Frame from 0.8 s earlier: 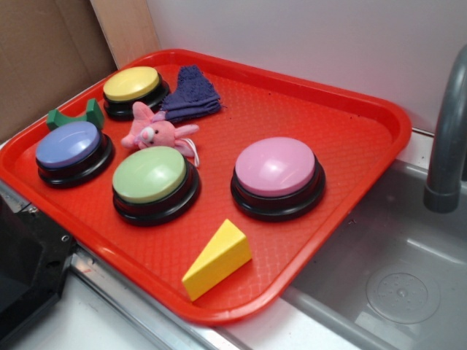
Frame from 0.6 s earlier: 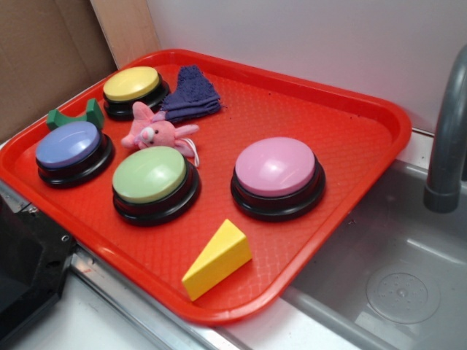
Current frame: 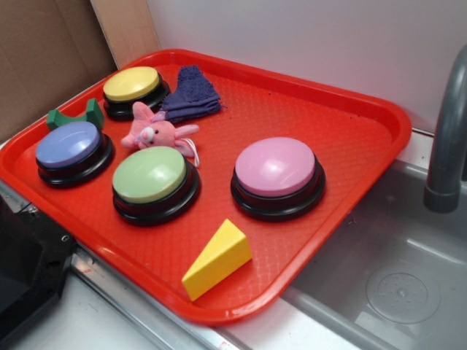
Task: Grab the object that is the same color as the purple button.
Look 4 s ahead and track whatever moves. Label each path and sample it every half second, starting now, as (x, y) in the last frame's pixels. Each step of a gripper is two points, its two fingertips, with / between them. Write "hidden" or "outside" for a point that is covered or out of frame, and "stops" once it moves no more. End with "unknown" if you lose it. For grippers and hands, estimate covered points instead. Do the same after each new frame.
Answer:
dark purple cloth: (191, 96) (191, 96) (191, 96) (191, 96) (191, 97) (191, 98) (191, 94) (192, 83) (193, 59)
robot's right gripper: outside (132, 31)/(190, 10) (169, 74)/(216, 50) (178, 97)/(222, 78) (180, 111)/(224, 94) (184, 111)/(217, 97) (187, 103)/(211, 96) (193, 73)/(207, 70) (191, 20)/(206, 18)

